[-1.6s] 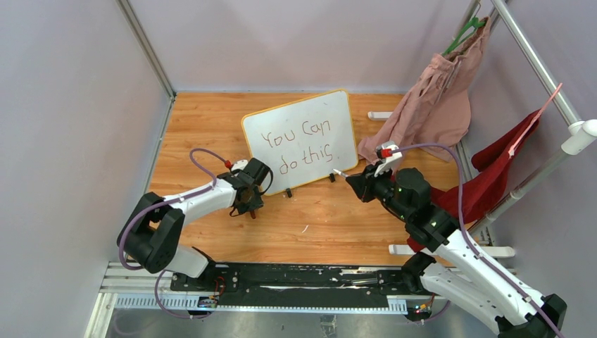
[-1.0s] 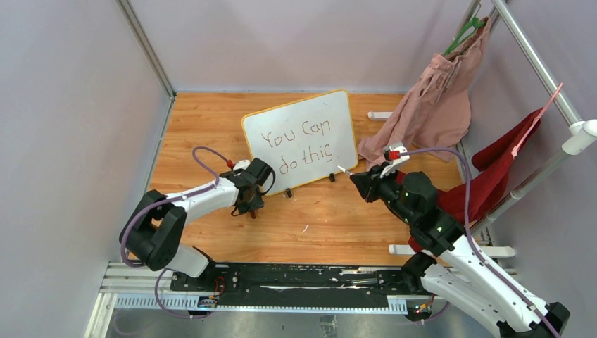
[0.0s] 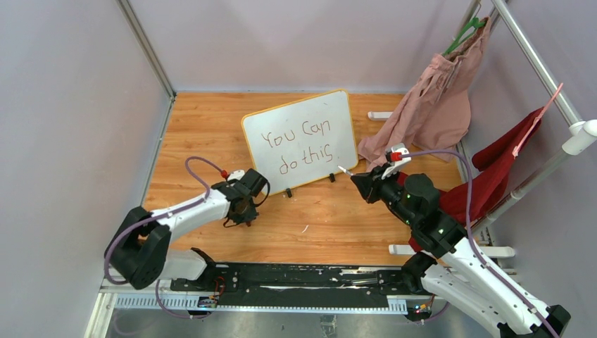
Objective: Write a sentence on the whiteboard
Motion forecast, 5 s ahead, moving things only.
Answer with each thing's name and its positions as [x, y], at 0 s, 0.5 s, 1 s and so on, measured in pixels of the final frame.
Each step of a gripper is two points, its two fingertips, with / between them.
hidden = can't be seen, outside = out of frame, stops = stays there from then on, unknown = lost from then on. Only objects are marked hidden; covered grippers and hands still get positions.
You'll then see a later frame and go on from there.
white marker pen: [353, 175] [329, 169] [306, 163] [291, 158] [275, 164] [270, 160] [269, 158] [269, 156] [267, 158] stops
brown marker cap: [248, 221] [247, 184] [245, 147] [241, 130] [234, 129] stops
robot's left gripper: [245, 219]/[249, 218] [237, 187]/[240, 186] [247, 139]/[249, 138] [242, 126]/[243, 126] [234, 125]/[234, 125] stops
robot's right gripper: [353, 175]/[355, 174] [338, 171]/[340, 170] [303, 162]/[305, 160] [292, 162]/[294, 159] [276, 169]/[279, 166] [271, 165]/[274, 162] [269, 163]/[271, 160] [270, 160]/[272, 158] [268, 163]/[270, 160] stops

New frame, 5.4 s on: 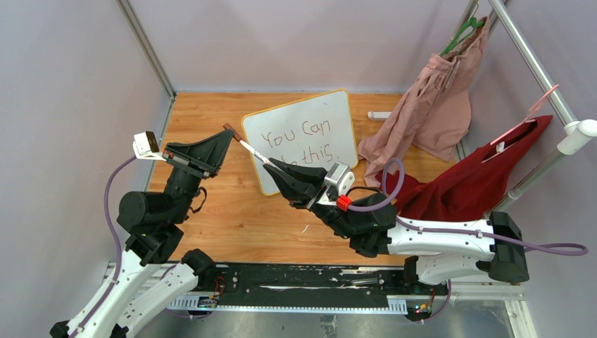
robot's right gripper: [264, 163]/[266, 160] [262, 162]/[264, 159] [256, 159]/[258, 156] [251, 155]/[254, 152] [251, 152]/[254, 149] [252, 152]/[254, 149] [253, 152]/[256, 148] [259, 154]/[262, 150] [257, 156]/[260, 153] [256, 157]/[258, 154] [252, 152]/[255, 149]

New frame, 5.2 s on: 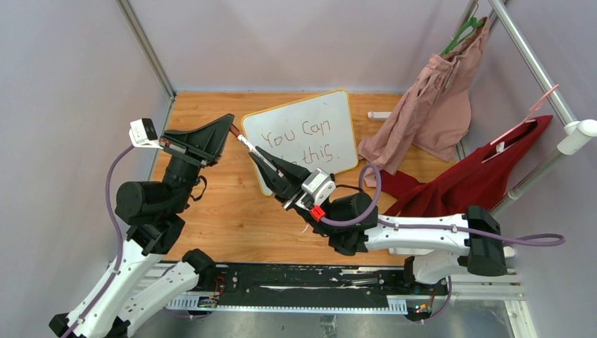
white marker pen: [259, 154] [254, 150] [252, 148] [255, 156] [290, 167] [307, 197] [306, 215] [307, 227] [307, 234] stops
brown marker cap: [233, 129] [228, 123] [226, 121] [227, 133] [268, 151] [287, 192] [288, 213] [289, 224] stops
robot's left gripper: [236, 117]/[236, 117] [233, 112]/[233, 112] [231, 109]/[230, 109] [249, 135]/[247, 134] [211, 153]/[218, 147] [191, 172]/[215, 162] [206, 181]/[232, 174] [208, 184]/[234, 176] [208, 188]/[234, 180] [210, 188]/[237, 181] [217, 185]/[246, 179]
robot's right gripper: [250, 150]/[253, 147] [244, 145]/[247, 142] [242, 142]/[245, 139] [245, 155]/[248, 152] [287, 166]/[289, 163] [303, 196]/[304, 195] [300, 218]/[302, 217] [303, 220]/[307, 219] [315, 223]/[324, 220] [327, 215]/[340, 211] [335, 183]/[355, 181]

